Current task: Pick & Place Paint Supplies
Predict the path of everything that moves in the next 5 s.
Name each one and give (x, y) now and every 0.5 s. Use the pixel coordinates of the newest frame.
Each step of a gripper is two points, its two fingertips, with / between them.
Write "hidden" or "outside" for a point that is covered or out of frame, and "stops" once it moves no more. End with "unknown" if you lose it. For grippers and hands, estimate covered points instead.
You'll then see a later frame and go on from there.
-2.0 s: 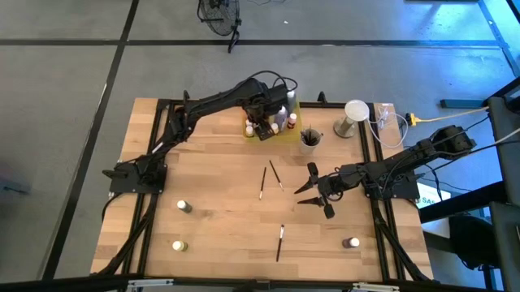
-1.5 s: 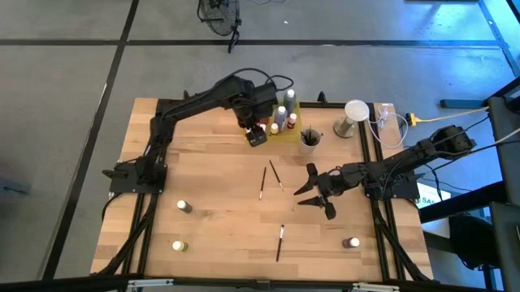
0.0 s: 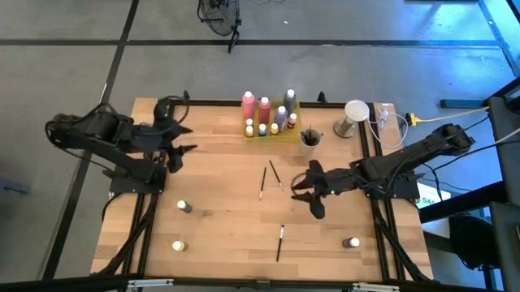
thin black paintbrush: (262, 183) (262, 183) (262, 183) (262, 183) (262, 183) (262, 183) (261, 186) (256, 194) (257, 197) (255, 195) (253, 192)
robot's left gripper: (194, 132)/(198, 146) (209, 154)/(210, 167) (216, 166)/(215, 179) (217, 170)/(215, 183) (217, 172)/(215, 184) (217, 172)/(215, 184) (217, 172)/(214, 185) (216, 175)/(214, 187) (216, 176)/(213, 189) stops
robot's right gripper: (291, 198)/(292, 189) (286, 191)/(289, 185) (281, 193)/(285, 186) (281, 192)/(285, 186) (282, 193)/(286, 187) (283, 190)/(286, 186) (284, 188)/(285, 186) (284, 187)/(284, 186) (292, 184)/(292, 184) (299, 181)/(299, 181) (302, 171)/(302, 171)

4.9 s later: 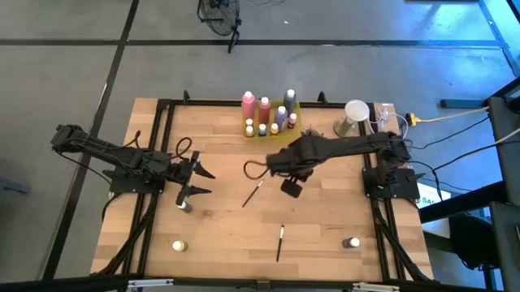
thin black paintbrush: hidden (297, 144) (302, 134) (307, 117) (309, 122) (311, 131) (321, 134) (321, 134) hidden hidden hidden
thin black paintbrush: (253, 193) (249, 190) (246, 188) (242, 186) stops
robot's left gripper: (215, 179)/(212, 192) (216, 179)/(212, 191) (216, 177)/(212, 190) (217, 167)/(216, 180) (220, 167)/(220, 179) (222, 162)/(223, 173) (226, 159)/(227, 170) stops
robot's right gripper: (300, 175)/(300, 175) (317, 157)/(317, 157) (321, 132)/(321, 132) (325, 107)/(325, 107) (325, 108)/(325, 108) (326, 114)/(326, 114) (341, 117)/(341, 117) (339, 115)/(339, 115) (333, 118)/(333, 118) (328, 120)/(328, 120) (327, 123)/(327, 123)

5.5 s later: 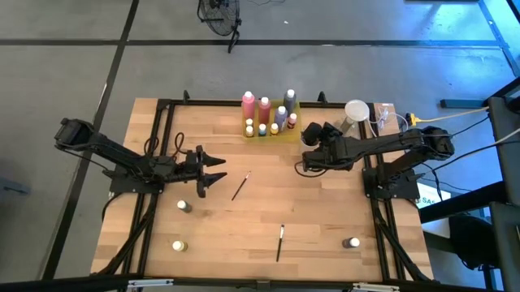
robot's right gripper: (327, 123)/(326, 123) (331, 117)/(325, 114) (333, 108)/(331, 103) (343, 117)/(351, 108) (357, 184)/(356, 176) (354, 203)/(358, 188) (358, 225)/(365, 207) (354, 247)/(357, 227) (354, 254)/(359, 234) stops

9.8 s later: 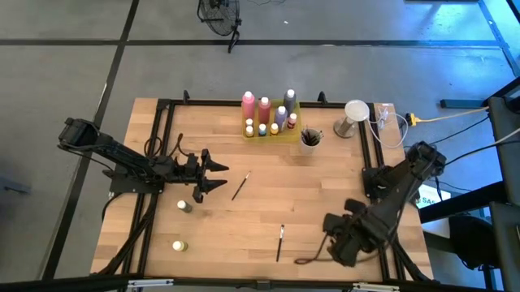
small dark paint bottle with white cap: hidden hidden (290, 152) (285, 130) hidden hidden hidden hidden hidden hidden hidden
robot's right gripper: (342, 238)/(344, 230) (314, 196)/(315, 189) (298, 159)/(300, 153) (290, 132)/(293, 127) (295, 124)/(298, 118) (293, 123)/(297, 118) (294, 123)/(297, 119) (293, 126)/(296, 122) (291, 127)/(294, 123) (291, 129)/(294, 124) (290, 133)/(293, 129)

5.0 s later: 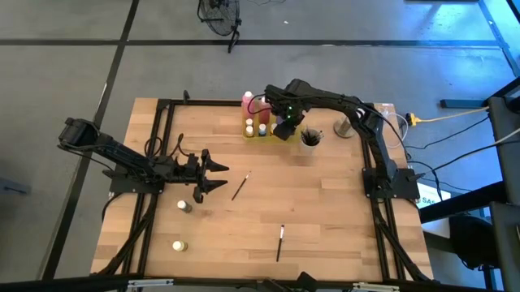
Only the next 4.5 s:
robot's left gripper: (230, 170)/(228, 182) (230, 170)/(228, 182) (230, 170)/(228, 182) (230, 170)/(228, 182) (230, 170)/(228, 182) (230, 170)/(228, 182) (230, 170)/(228, 182) (230, 170)/(228, 182) (229, 166)/(228, 174) (241, 169)/(240, 181)
robot's right gripper: (290, 133)/(293, 129) (290, 133)/(294, 128) (289, 133)/(295, 125) (290, 133)/(296, 125) (291, 129)/(297, 121) (292, 125)/(298, 117) (293, 160)/(298, 150) (288, 208)/(287, 195) (294, 200)/(296, 187) (301, 187)/(306, 176)

